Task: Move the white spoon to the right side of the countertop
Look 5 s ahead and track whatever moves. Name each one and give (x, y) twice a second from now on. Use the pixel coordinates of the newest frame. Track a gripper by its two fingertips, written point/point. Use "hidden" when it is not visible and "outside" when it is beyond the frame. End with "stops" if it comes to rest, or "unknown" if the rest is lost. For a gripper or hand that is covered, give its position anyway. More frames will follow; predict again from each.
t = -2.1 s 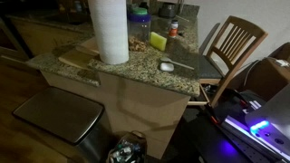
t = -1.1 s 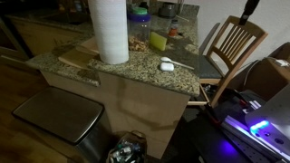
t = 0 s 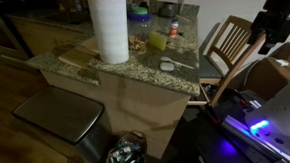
gripper: (249, 43)/(261, 53) (256, 38)/(267, 51) (274, 43)/outside (233, 20)/(237, 30) (218, 18)/(219, 27) (208, 46)/(207, 57) (205, 46)/(204, 57) (190, 55)/(187, 65) (188, 59)/(185, 69) (186, 62)/(181, 72) (185, 63)/(180, 72)

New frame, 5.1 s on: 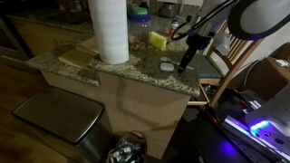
white plastic spoon: (176, 63) (174, 64) (176, 60) (185, 43) (203, 21) (189, 25) (181, 26) (173, 30) (165, 29) (162, 33) (160, 34)
gripper: (184, 64)/(180, 71) (182, 67)/(181, 69) (182, 67)/(181, 68) (194, 45)/(193, 46) (212, 23)/(211, 23) (198, 29)/(197, 29) (188, 29)/(187, 30) (181, 32)/(180, 32) (169, 30)/(168, 31) (171, 37)/(170, 37) (164, 39)/(163, 40)

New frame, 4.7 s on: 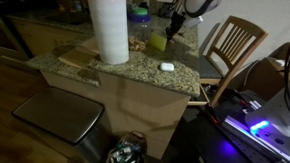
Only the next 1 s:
gripper: (169, 39)/(168, 40) (163, 39)/(162, 40) (167, 36)/(162, 39)

